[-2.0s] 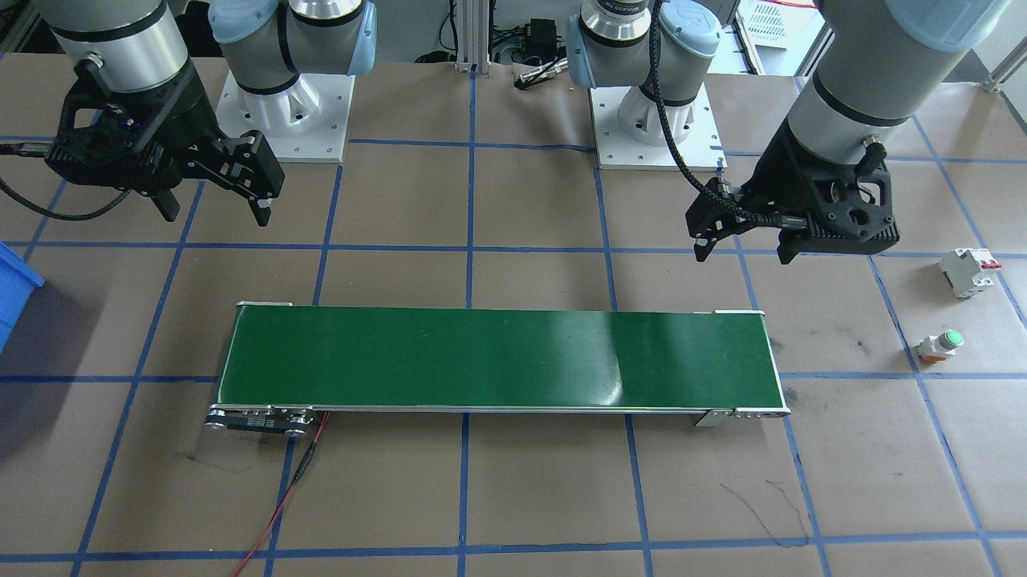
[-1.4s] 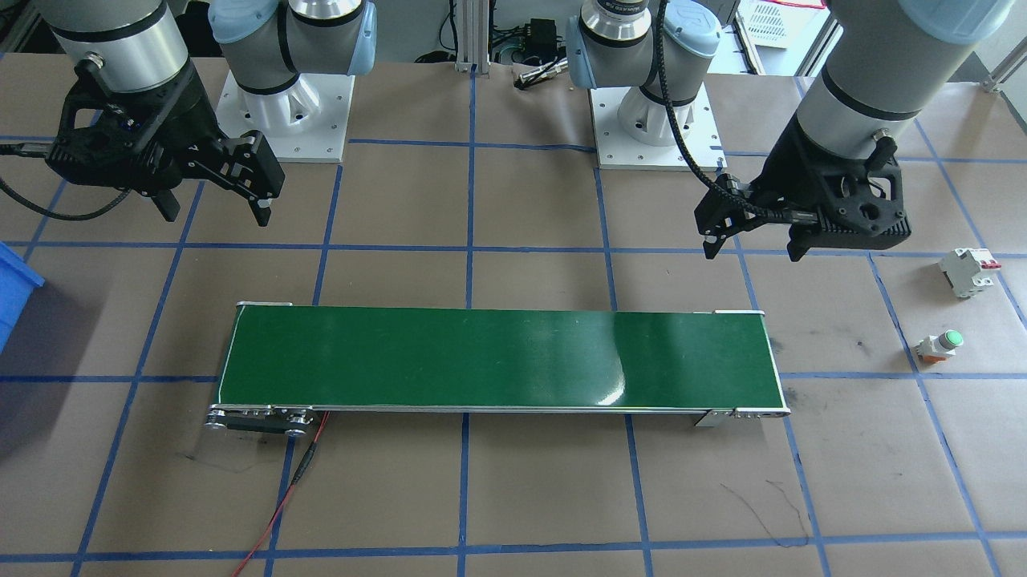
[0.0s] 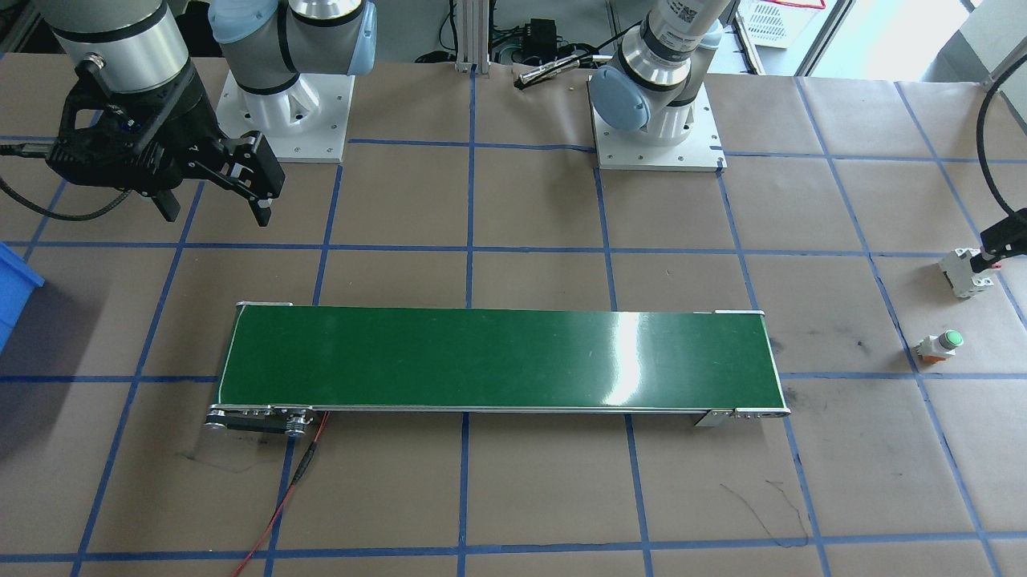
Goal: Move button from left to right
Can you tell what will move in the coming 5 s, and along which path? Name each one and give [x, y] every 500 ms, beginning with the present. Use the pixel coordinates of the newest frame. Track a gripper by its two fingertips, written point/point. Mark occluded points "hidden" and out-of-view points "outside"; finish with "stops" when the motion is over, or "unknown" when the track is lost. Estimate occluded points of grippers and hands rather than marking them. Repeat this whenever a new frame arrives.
green-capped push button: [939, 346] [939, 346] [939, 346] [942, 346] [952, 345] [963, 345] [915, 352] [854, 362] [796, 370] [767, 365] [738, 360]
robot's left gripper: outside/[976, 269] [1018, 324]/[964, 315] [977, 342]/[930, 337] [957, 344]/[920, 338] [933, 342]/[933, 342] [947, 344]/[947, 344] [946, 335]/[946, 335] [855, 363]/[855, 363] [784, 362]/[784, 362] [751, 351]/[746, 351] [782, 349]/[726, 345]

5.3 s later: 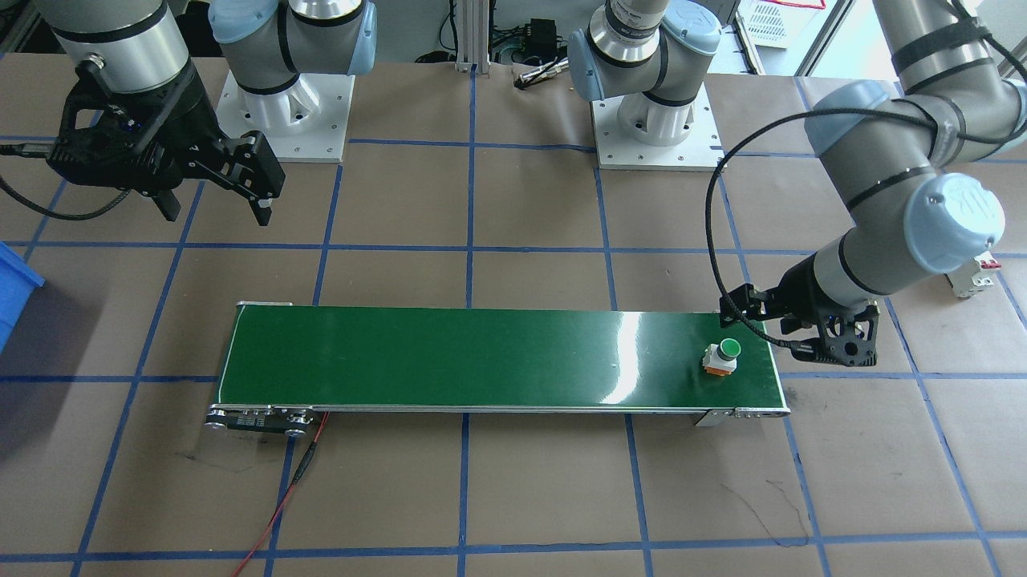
green-capped push button: [721, 357] [685, 357] [649, 357] [613, 357] [579, 357] [547, 356] [514, 356] [479, 355] [444, 354] [411, 354] [378, 354]
robot's left gripper: [782, 330]/[724, 325] [776, 237]/[712, 235] [794, 214]/[728, 218] [798, 211]/[732, 216] [801, 210]/[735, 215] [809, 221]/[742, 227] stops
robot's right gripper: [264, 221]/[179, 217] [264, 221]/[179, 217] [264, 221]/[179, 217] [267, 224]/[183, 220] [281, 238]/[200, 236] [307, 297]/[235, 294] [317, 327]/[250, 324] [319, 340]/[254, 339] [326, 339]/[262, 339] [328, 340]/[266, 333] [356, 344]/[298, 329]

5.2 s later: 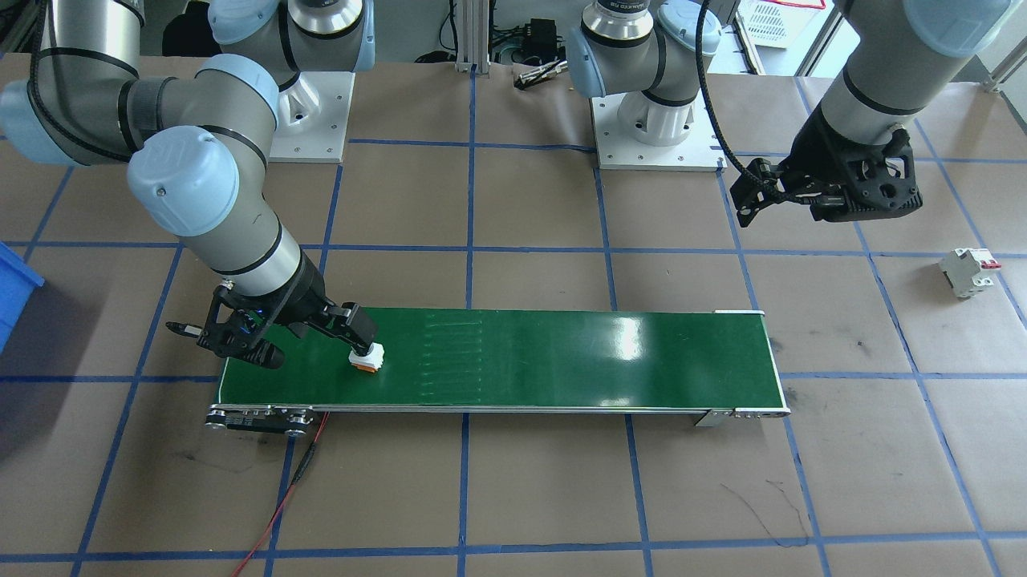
green-capped push button: [366, 354] [328, 354] [255, 363] [181, 373] hidden hidden hidden hidden hidden hidden hidden
robot's right gripper: [364, 349]/[308, 333] [342, 361]/[322, 355] [313, 365]/[313, 365] [225, 376]/[225, 376] [70, 374]/[70, 374] outside outside outside outside outside outside

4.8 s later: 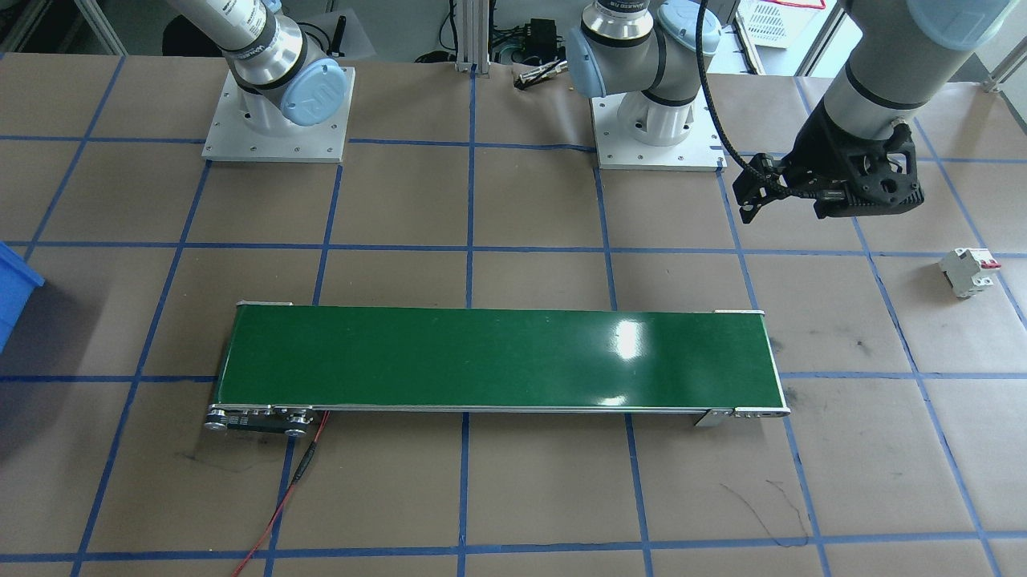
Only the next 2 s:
robot's left gripper: [816, 214]/[747, 218] [817, 214]/[748, 218] [815, 214]/[747, 219] [791, 222]/[724, 227] [771, 225]/[707, 232]
robot's right gripper: outside outside [1, 186]/outside [174, 183]/[81, 192] [280, 182]/[192, 183]

